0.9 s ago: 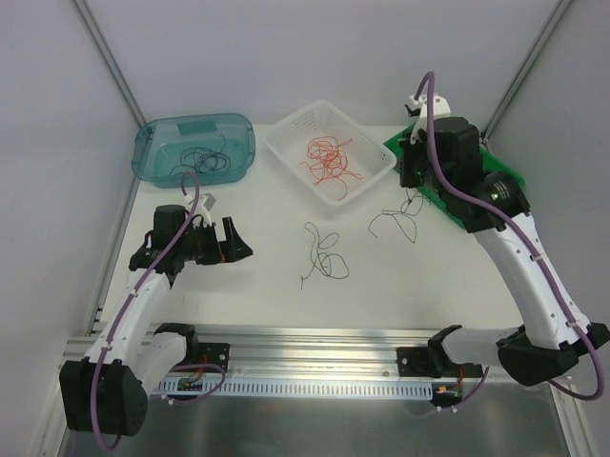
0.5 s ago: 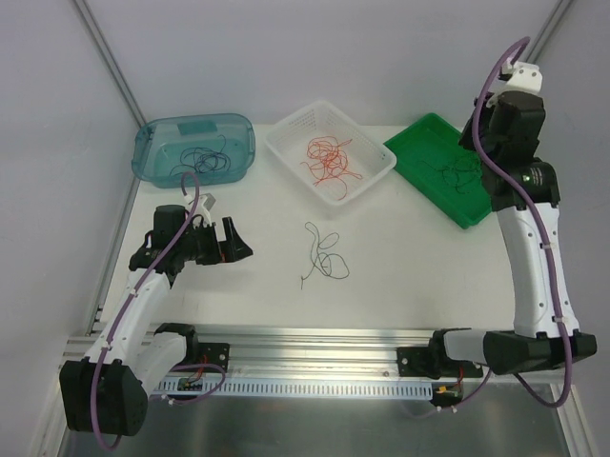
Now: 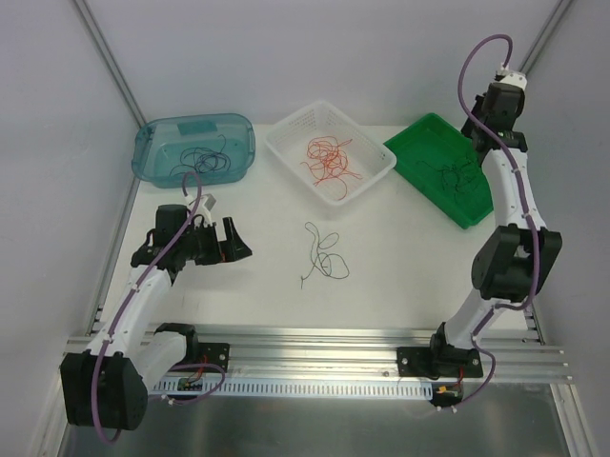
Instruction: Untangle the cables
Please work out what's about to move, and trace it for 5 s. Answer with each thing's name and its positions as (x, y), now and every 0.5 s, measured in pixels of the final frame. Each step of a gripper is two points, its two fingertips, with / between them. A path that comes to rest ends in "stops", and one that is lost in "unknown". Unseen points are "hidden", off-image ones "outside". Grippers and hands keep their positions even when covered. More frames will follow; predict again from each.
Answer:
thin black cable: (325, 255) (325, 255) (325, 255) (325, 255) (321, 260) (362, 216) (438, 164) (449, 166) (452, 173) stops
robot's left gripper: (225, 254)/(251, 251) (224, 256)/(250, 252) (222, 254)/(249, 250) (220, 254)/(247, 250) (219, 254)/(247, 251) (219, 255)/(247, 252) (220, 256)/(247, 252) (221, 259)/(248, 255) (220, 256)/(247, 253) (211, 245)/(240, 244) (156, 236)/(195, 235)
robot's right gripper: (474, 124)/(476, 125) (425, 146)/(457, 154) (322, 231)/(352, 225) (303, 262)/(331, 255) (314, 255)/(314, 255) (365, 171)/(365, 171) (464, 128)/(464, 128) (472, 136)/(476, 138) (455, 146)/(485, 158) (501, 159)/(542, 181) (505, 251)/(549, 267)

